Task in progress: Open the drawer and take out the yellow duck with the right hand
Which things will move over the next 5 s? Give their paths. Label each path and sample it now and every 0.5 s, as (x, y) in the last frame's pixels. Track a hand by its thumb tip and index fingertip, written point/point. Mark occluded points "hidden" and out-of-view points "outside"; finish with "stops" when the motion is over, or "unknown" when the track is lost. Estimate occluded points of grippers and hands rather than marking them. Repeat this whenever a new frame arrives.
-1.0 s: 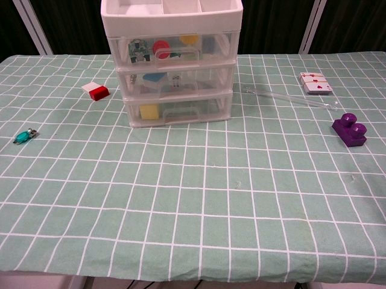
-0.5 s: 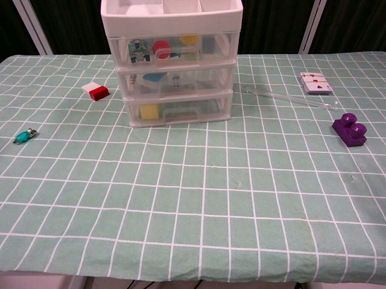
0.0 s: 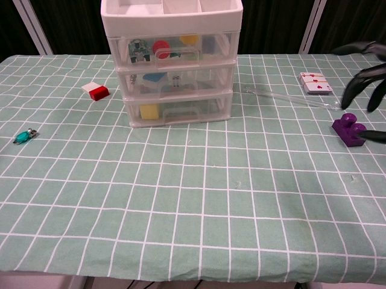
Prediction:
yellow toy duck: (189, 37) (189, 37) (189, 37) (186, 38) (184, 40) (183, 46) (184, 47) (184, 48) (183, 49) (186, 65) (186, 65)
clear plastic drawer: (174, 48) (174, 48) (174, 48) (168, 49) (164, 51) (162, 59) (163, 61) (163, 61) (162, 65) (167, 80) (167, 80)
white plastic drawer cabinet: (174, 59) (174, 59) (174, 59) (169, 59) (165, 59) stops
black and silver robot hand: (359, 134)/(332, 52) (208, 120)/(197, 81) (168, 89)/(163, 60) (159, 86)/(153, 61) (156, 89)/(147, 65) (160, 104)/(144, 76) (181, 116)/(157, 57) (203, 95)/(182, 38) (206, 94)/(184, 67) (218, 111)/(189, 87) (229, 82)/(185, 50)

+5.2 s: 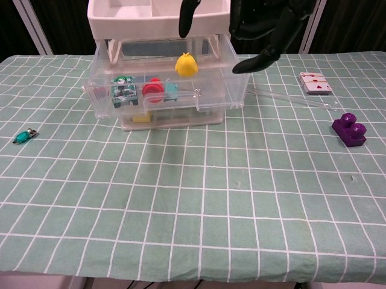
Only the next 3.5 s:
yellow toy duck: (186, 65) (186, 65) (186, 65) (180, 46) (171, 22) (199, 159) (192, 196) (171, 207)
black and silver robot hand: (234, 70)/(183, 36) (208, 74)/(159, 58) (203, 72)/(160, 64) (195, 56)/(159, 43) (185, 37)/(156, 17) (214, 171)/(181, 156) (211, 195)/(174, 184) (218, 182)/(139, 152)

